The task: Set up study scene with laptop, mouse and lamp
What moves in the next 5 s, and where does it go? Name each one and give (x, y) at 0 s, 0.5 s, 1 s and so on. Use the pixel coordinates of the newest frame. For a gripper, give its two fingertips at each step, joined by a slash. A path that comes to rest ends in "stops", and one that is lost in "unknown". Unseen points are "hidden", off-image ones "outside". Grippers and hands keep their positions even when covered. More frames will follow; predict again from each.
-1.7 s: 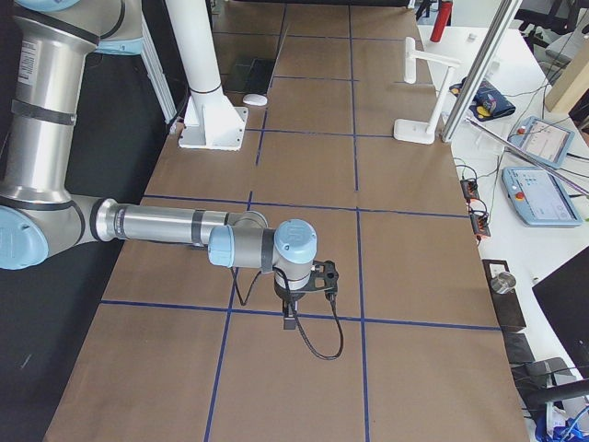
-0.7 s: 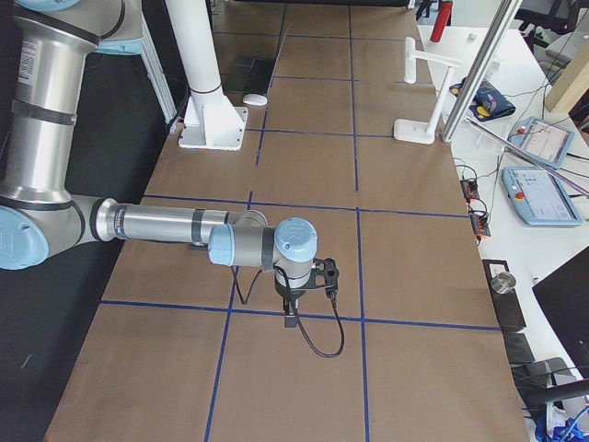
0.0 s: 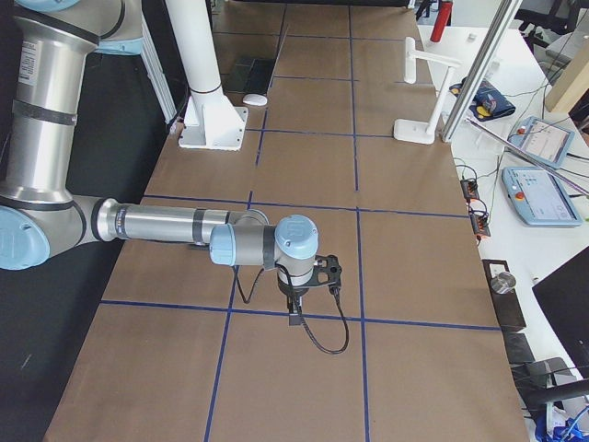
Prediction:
robot's left gripper: outside outside/(330, 1) (335, 3)/(321, 7) (318, 11)/(302, 11) (301, 29)/(282, 26) (297, 34)/(279, 30) (296, 39)/(278, 35) (295, 46)/(278, 42) (289, 49)/(280, 47) (284, 48)/(283, 48) (284, 45)/(283, 44)

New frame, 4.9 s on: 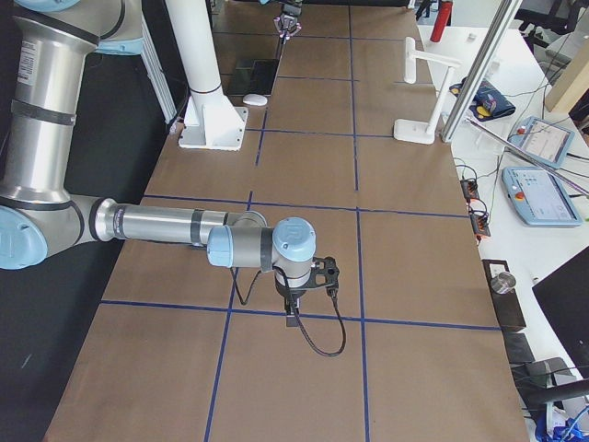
dark open laptop: (260, 69) (269, 71) (277, 72) (291, 77) (309, 84) (327, 92) (345, 102) (350, 110) (354, 115) stops
white computer mouse: (255, 99) (256, 103) (257, 106) (259, 109) (262, 113) stops
robot's left gripper: (284, 46)/(283, 46) (288, 42)/(287, 42) (296, 42)/(295, 42) (310, 45)/(309, 45) (329, 50)/(328, 50) (346, 58)/(345, 58) (364, 67)/(363, 67) (372, 78)/(371, 78) (377, 83)/(374, 83) (387, 80)/(372, 82) (391, 67)/(375, 70)

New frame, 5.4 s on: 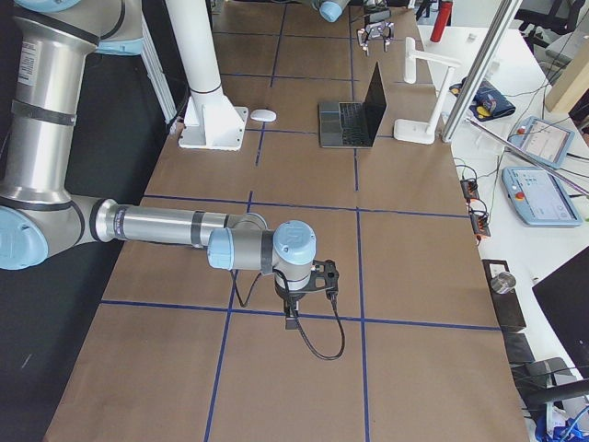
robot's left gripper: (385, 53)/(368, 57) (374, 42)/(356, 46) (366, 31)/(350, 35) (347, 19)/(338, 25) (337, 15)/(330, 22) stops
robot's right gripper: (289, 291)/(290, 323) (290, 290)/(292, 322) (295, 283)/(298, 314) (301, 255)/(304, 286) (291, 226)/(292, 254) (269, 219)/(268, 243) (250, 216)/(247, 240) (241, 224)/(237, 247) (236, 237)/(232, 258) (234, 245)/(232, 254) (237, 241)/(237, 241)

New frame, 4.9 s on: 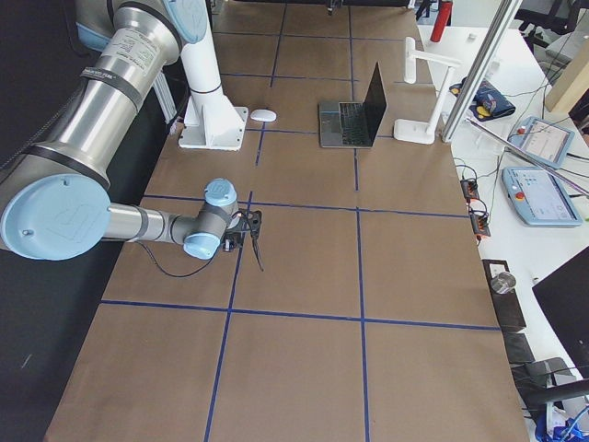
black mouse pad: (215, 234) (231, 225) (253, 210) (290, 182) (312, 177) (334, 172) (349, 169) stops
robot's left gripper: (338, 11)/(330, 18) (338, 11)/(330, 18) (338, 11)/(330, 17) (338, 10)/(330, 17) (338, 10)/(330, 17) (339, 10)/(330, 17) (338, 10)/(330, 17) (338, 10)/(330, 17) (335, 13)/(329, 19) (319, 29)/(316, 37) (303, 53)/(303, 62)
robot's right gripper: (235, 245)/(234, 245) (251, 231)/(251, 231) (278, 216)/(278, 217) (309, 188)/(309, 189) (339, 174)/(338, 174) (361, 175)/(360, 175) (363, 176)/(362, 177) (359, 169)/(355, 184) (358, 179)/(358, 200) (348, 212)/(355, 236) (334, 258)/(346, 284)

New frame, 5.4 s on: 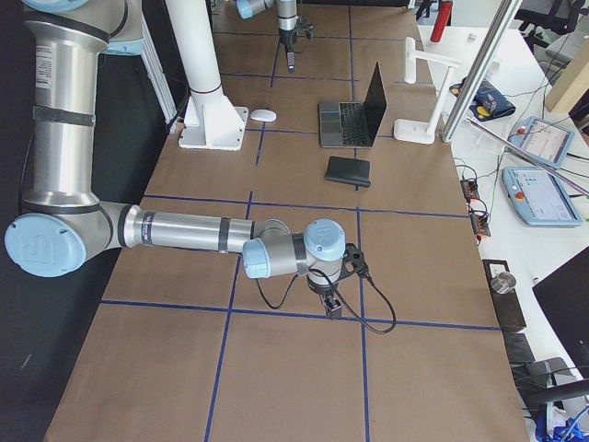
white computer mouse: (263, 115) (263, 115) (263, 115) (263, 115) (263, 115) (263, 115) (263, 115) (263, 115) (277, 117) (291, 120) (306, 126)
robot's left gripper: (290, 64)/(292, 73) (270, 77)/(271, 87) (264, 92)/(262, 103) (266, 103)/(263, 114) (268, 109)/(265, 120) (268, 110)/(265, 121) (268, 111)/(265, 121) (267, 112)/(265, 120) (274, 108)/(273, 115) (289, 110)/(288, 117) (314, 123)/(314, 131)
robot's right gripper: (316, 284)/(330, 312) (298, 301)/(313, 330) (293, 309)/(308, 339) (291, 311)/(306, 341) (289, 311)/(303, 341) (288, 311)/(302, 341) (288, 311)/(302, 341) (287, 312)/(301, 342) (285, 315)/(297, 346) (282, 324)/(294, 356) (282, 325)/(293, 358)

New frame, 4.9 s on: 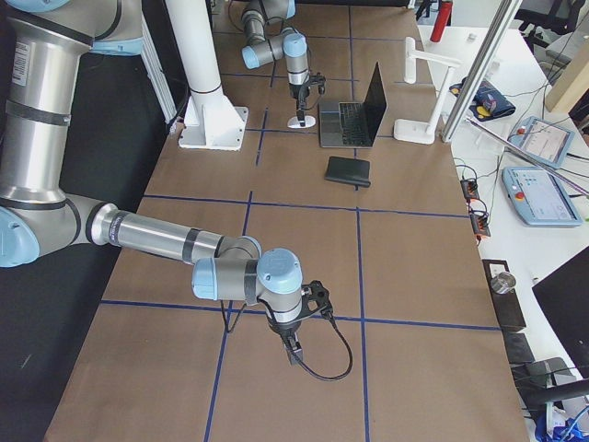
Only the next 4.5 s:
white computer mouse: (301, 122) (319, 137) (337, 153) (340, 163) (337, 168) stops
robot's left gripper: (306, 118)/(305, 126) (333, 134)/(334, 143) (345, 149)/(347, 158) (346, 158)/(348, 167) (339, 162)/(341, 173) (344, 156)/(346, 169) (353, 141)/(355, 153) (345, 114)/(342, 124) (336, 83)/(328, 92) (337, 52)/(326, 61)
robot's right gripper: (282, 325)/(293, 357) (283, 325)/(293, 358) (283, 325)/(292, 358) (281, 328)/(290, 361) (280, 329)/(288, 362) (282, 328)/(290, 361) (287, 323)/(293, 357) (290, 318)/(296, 352) (291, 317)/(297, 350) (299, 297)/(304, 330)

